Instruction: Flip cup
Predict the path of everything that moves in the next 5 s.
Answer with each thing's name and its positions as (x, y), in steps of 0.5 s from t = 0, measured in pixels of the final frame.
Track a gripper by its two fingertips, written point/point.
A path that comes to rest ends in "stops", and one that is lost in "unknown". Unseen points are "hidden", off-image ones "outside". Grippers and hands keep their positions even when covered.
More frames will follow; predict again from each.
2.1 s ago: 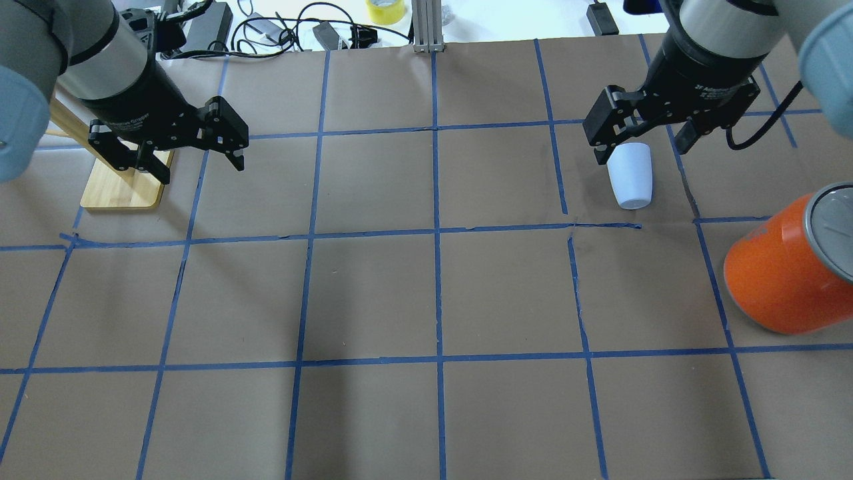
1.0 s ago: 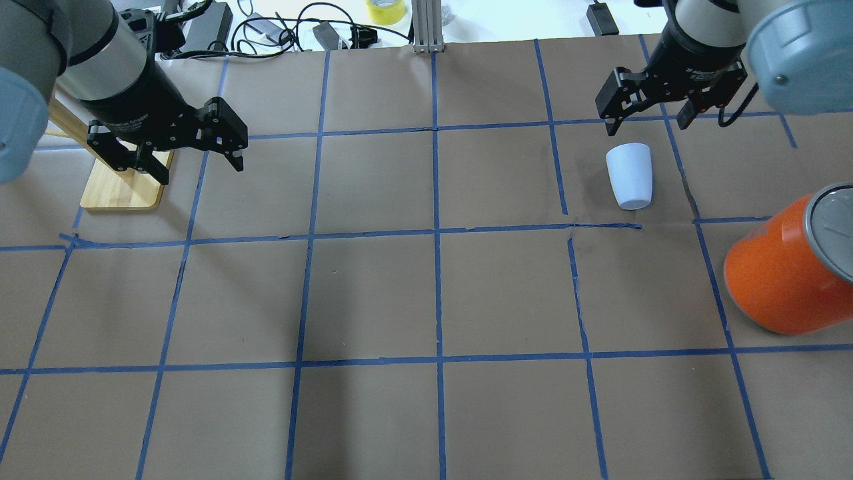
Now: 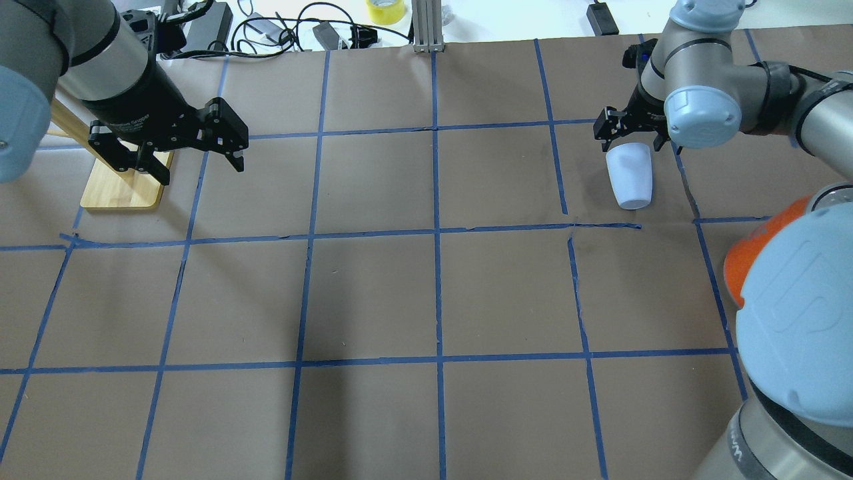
pale blue cup: (630, 176) (630, 176) (617, 168) (603, 160) (495, 183) (434, 208) (416, 220) (412, 220) (409, 220) stops
robot's right gripper: (607, 146)/(655, 146) (611, 158)/(657, 157) (609, 162)/(654, 161) (600, 145)/(641, 142) (466, 172)/(502, 153) (401, 214)/(426, 183) (390, 232)/(397, 195) (391, 240)/(389, 203) (391, 241)/(390, 201) (391, 223)/(397, 179) (430, 199)/(454, 156)

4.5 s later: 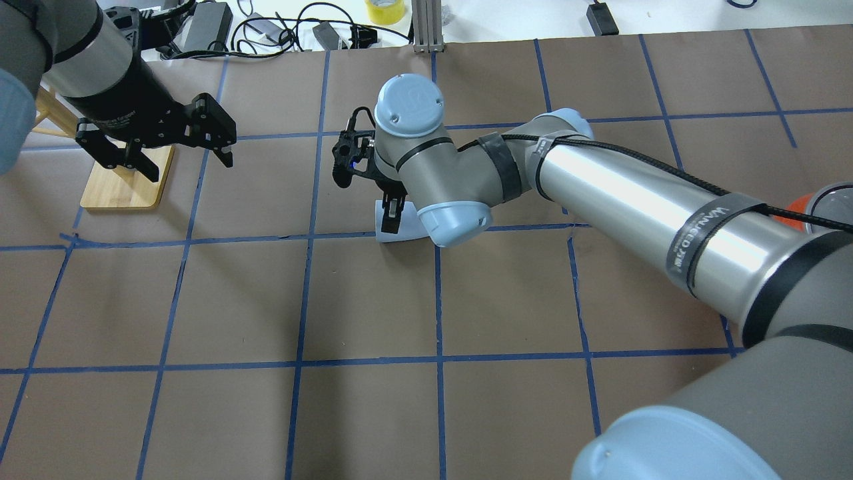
pale blue cup: (405, 220) (405, 220) (405, 220) (405, 220) (405, 220) (405, 220) (401, 220) (354, 192) (306, 164) (265, 147) (255, 161)
robot's left gripper: (161, 176)/(228, 162) (167, 178)/(233, 165) (214, 175)/(270, 164) (305, 191)/(346, 173) (354, 211)/(392, 192) (377, 224)/(411, 202) (397, 214)/(409, 205) (393, 178)/(395, 176) (333, 137)/(336, 136) (281, 132)/(283, 132) (269, 150)/(272, 150)
robot's right gripper: (391, 222)/(398, 177) (431, 199)/(456, 157) (507, 199)/(548, 160) (572, 173)/(631, 143) (605, 147)/(673, 126) (613, 102)/(685, 83) (617, 88)/(688, 70) (633, 88)/(705, 72) (632, 94)/(702, 78) (628, 106)/(697, 90) (626, 106)/(695, 90)

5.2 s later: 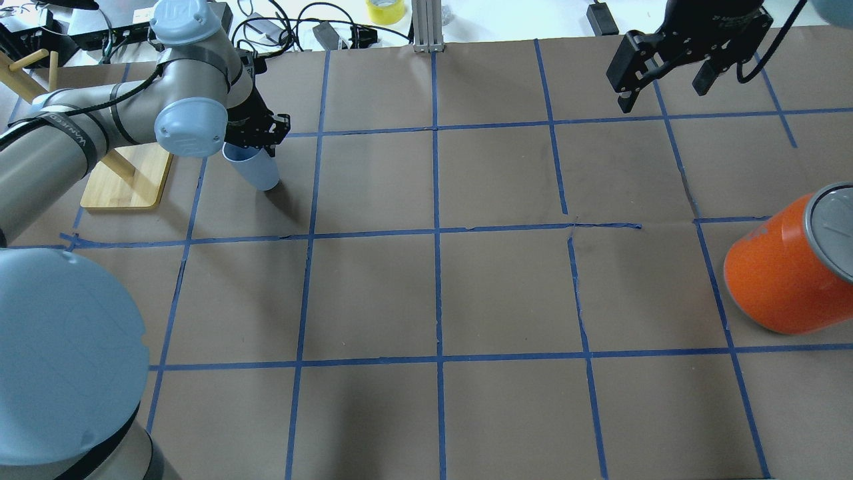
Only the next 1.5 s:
robot's left gripper: (267, 153)/(270, 153) (243, 146)/(277, 141) (196, 134)/(255, 126) (168, 141)/(237, 132)
robot's right gripper: (625, 106)/(695, 91) (618, 108)/(687, 91) (598, 105)/(666, 86) (595, 106)/(662, 87)

